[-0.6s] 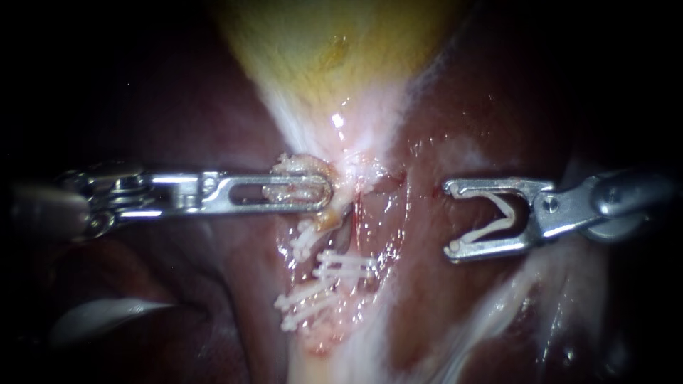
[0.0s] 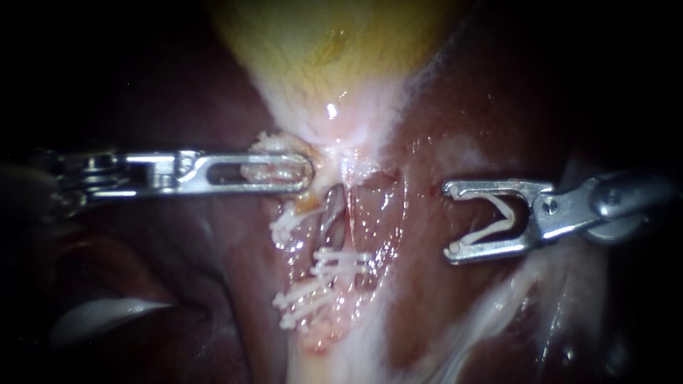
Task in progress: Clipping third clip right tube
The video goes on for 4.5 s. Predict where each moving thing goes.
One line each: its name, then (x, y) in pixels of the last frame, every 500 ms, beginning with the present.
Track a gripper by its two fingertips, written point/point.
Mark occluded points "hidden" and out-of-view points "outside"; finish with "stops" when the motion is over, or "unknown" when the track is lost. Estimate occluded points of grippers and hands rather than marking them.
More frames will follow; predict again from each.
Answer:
white surgical clip: (483, 221) (476, 221) (461, 220) (410, 210) (369, 204) (346, 205) (339, 205) (339, 206) (338, 203) (340, 198)
thin red tube: (349, 223) (342, 219) (338, 216) (340, 217) (332, 216) (332, 216) (336, 217) stops
left gripper: (314, 172)/(309, 177) (289, 153)/(286, 159) (271, 139)/(267, 145) (274, 143)/(270, 149) stops
right gripper: (444, 189)/(445, 255) (437, 189)/(437, 256) (424, 189)/(421, 254) (383, 183)/(371, 240) (348, 180)/(332, 230) (325, 182)/(310, 227) (313, 183)/(303, 226) (308, 185)/(302, 227) (301, 189)/(299, 221) (299, 190)/(299, 208)

